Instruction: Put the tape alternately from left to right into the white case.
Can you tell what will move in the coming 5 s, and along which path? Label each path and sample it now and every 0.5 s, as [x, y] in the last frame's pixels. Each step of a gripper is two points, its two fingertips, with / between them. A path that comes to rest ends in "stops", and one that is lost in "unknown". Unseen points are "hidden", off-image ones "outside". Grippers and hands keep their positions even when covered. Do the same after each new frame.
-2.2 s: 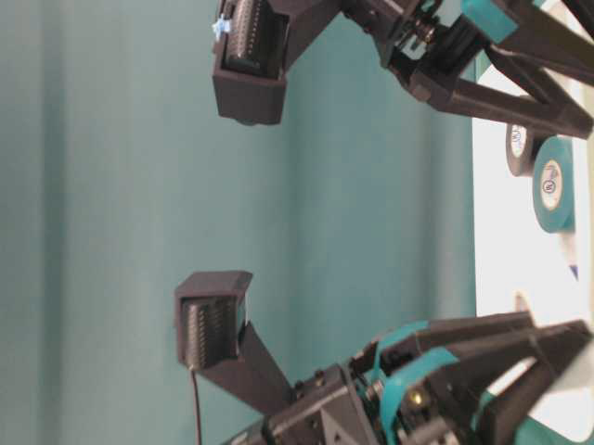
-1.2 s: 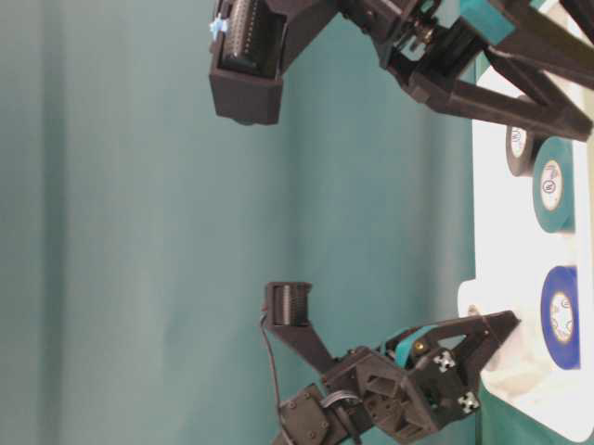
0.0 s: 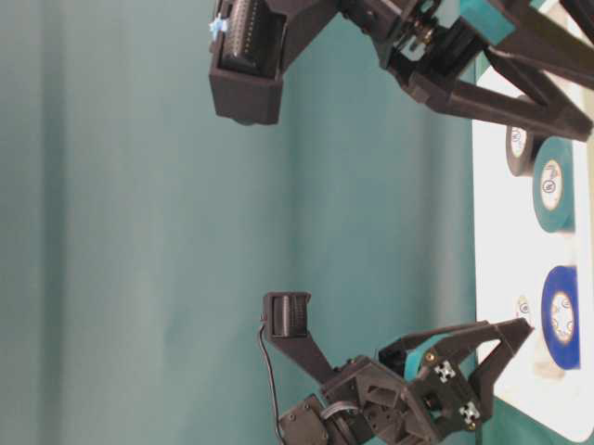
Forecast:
left gripper: [532, 325]/[490, 324] [567, 349]/[515, 329] [592, 379]/[550, 339] [592, 404]/[587, 368] [592, 414]/[592, 384] [592, 417]/[592, 388] stops
right gripper: [592, 99]/[590, 132] [592, 99]/[590, 132] [592, 99]/[590, 132] [592, 99]/[590, 132] [592, 99]/[590, 132] [592, 77]/[592, 113] [592, 39]/[592, 80] [592, 39]/[592, 75] [592, 54]/[592, 83] [592, 60]/[592, 83] [589, 70]/[588, 87]

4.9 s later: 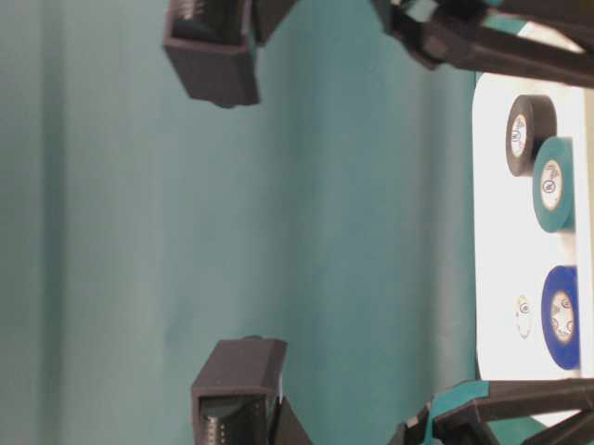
yellow tape roll: hidden hidden [515, 135] [518, 124] [520, 110] [520, 103] [521, 97] [541, 95] [555, 95] stops
right gripper: [592, 65]/[592, 83] [558, 97]/[551, 107] [521, 128]/[508, 131] [509, 129]/[493, 128] [511, 115]/[495, 114] [512, 106]/[496, 106] [513, 102]/[497, 101] [521, 97]/[498, 96] [530, 97]/[498, 98] [535, 100]/[498, 107] [541, 104]/[498, 117]

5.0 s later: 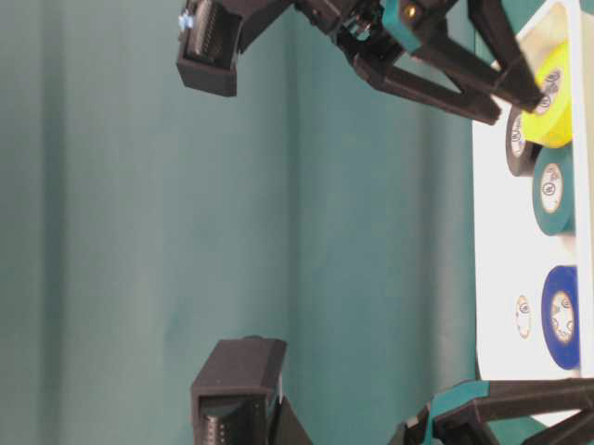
left gripper: [592, 417]/[592, 388] [592, 416]/[592, 387] [592, 414]/[592, 386] [592, 422]/[592, 397] outside outside outside outside outside [592, 302]/[590, 301] [580, 259]/[560, 257]
right gripper: [541, 104]/[498, 117] [588, 64]/[543, 91] [592, 37]/[568, 68] stops

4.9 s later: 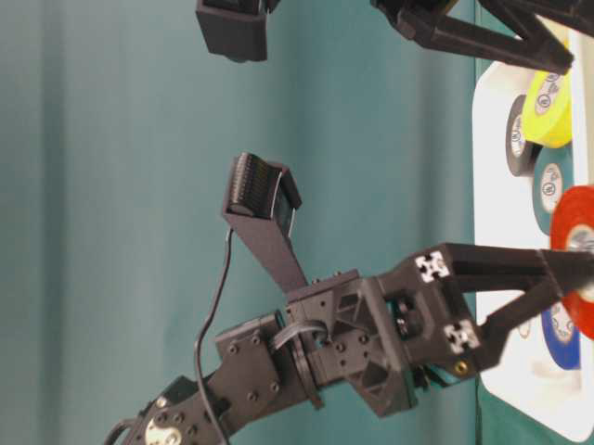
red tape roll: [592, 261] [525, 233] [486, 226] [476, 231] [482, 231] [522, 229] [532, 228] stops
left gripper: [592, 264]/[574, 261] [520, 238]/[505, 238] [481, 233]/[467, 232] [472, 237]/[459, 236] [474, 236]/[456, 237] [481, 230]/[458, 231] [496, 241]/[464, 244] [546, 263]/[499, 256] [581, 295]/[526, 275] [584, 333]/[529, 304] [587, 357]/[532, 323]
right gripper: [592, 37]/[571, 67] [592, 37]/[571, 67] [592, 48]/[563, 76] [592, 57]/[560, 82] [592, 58]/[560, 83] [592, 58]/[561, 83] [592, 58]/[561, 83] [592, 58]/[560, 84] [589, 53]/[552, 79] [581, 45]/[537, 71] [576, 39]/[528, 65]

